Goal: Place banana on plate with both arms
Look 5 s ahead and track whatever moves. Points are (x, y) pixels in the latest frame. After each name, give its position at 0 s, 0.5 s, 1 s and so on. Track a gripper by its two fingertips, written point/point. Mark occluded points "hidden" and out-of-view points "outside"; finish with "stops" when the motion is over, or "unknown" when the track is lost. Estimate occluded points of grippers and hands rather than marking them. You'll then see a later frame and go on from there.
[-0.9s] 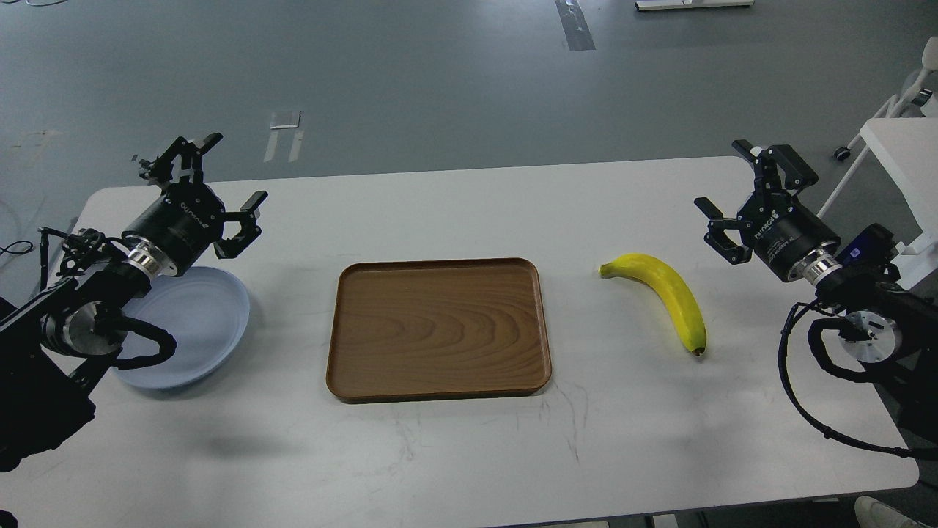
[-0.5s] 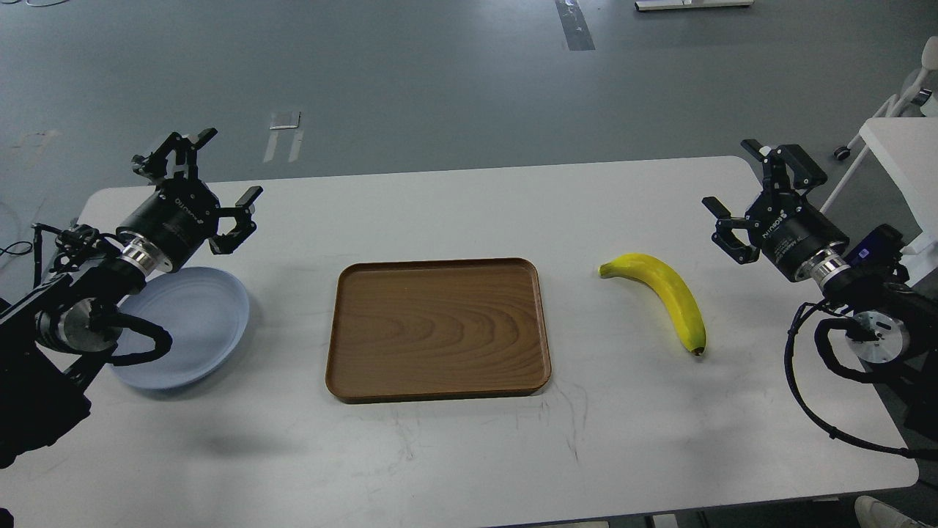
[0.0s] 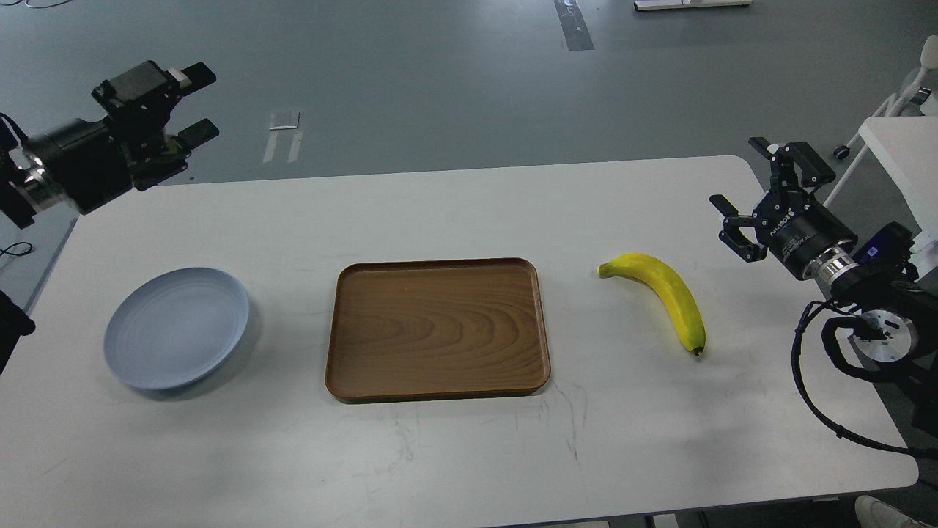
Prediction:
light blue plate: (177, 327) (177, 327) (177, 327) (181, 327) (193, 334) (209, 289) (361, 258) (444, 298) (452, 320) (450, 327) (450, 327)
robot's left gripper: (204, 64)/(212, 117) (214, 305)/(168, 290) (144, 326)/(91, 324) (148, 331)/(118, 334) (131, 333)/(131, 333) (133, 293)/(133, 293) (302, 212)/(302, 212) (414, 261)/(414, 261) (418, 290)/(390, 277) (415, 200)/(374, 210) (146, 100)/(180, 158)
robot's right gripper: (759, 139)/(719, 192) (766, 131)/(725, 185) (779, 127)/(736, 181) (782, 128)/(740, 182) (783, 128)/(740, 182) (783, 128)/(740, 182) (801, 131)/(758, 185) (837, 141)/(794, 196) (844, 145)/(801, 199) (837, 147)/(795, 201) (799, 172)/(769, 225)

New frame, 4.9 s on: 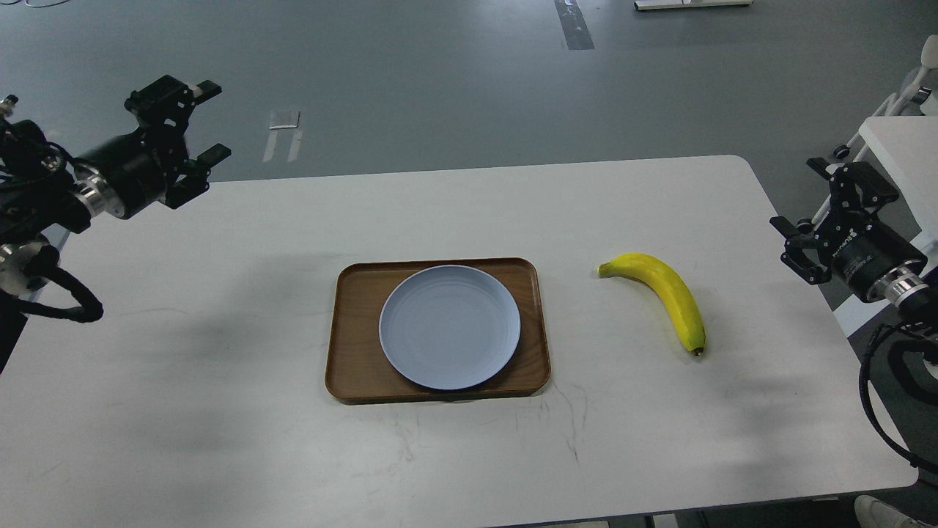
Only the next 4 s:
yellow banana: (664, 293) (664, 293) (664, 293) (662, 296) (616, 282) (523, 267) (452, 303) (448, 314) (448, 314)
robot's left gripper: (189, 87)/(210, 146) (137, 108)/(178, 164) (132, 104)/(174, 160) (129, 104)/(171, 161) (126, 103)/(168, 160) (127, 99)/(170, 156) (130, 97)/(173, 154) (127, 95)/(170, 153) (156, 105)/(196, 161)
robot's right gripper: (814, 164)/(778, 217) (693, 201)/(718, 231) (659, 290)/(702, 273) (659, 300)/(662, 298) (656, 270)/(656, 270) (514, 271)/(514, 271) (454, 308)/(475, 293) (441, 264)/(483, 250) (622, 83)/(621, 136)

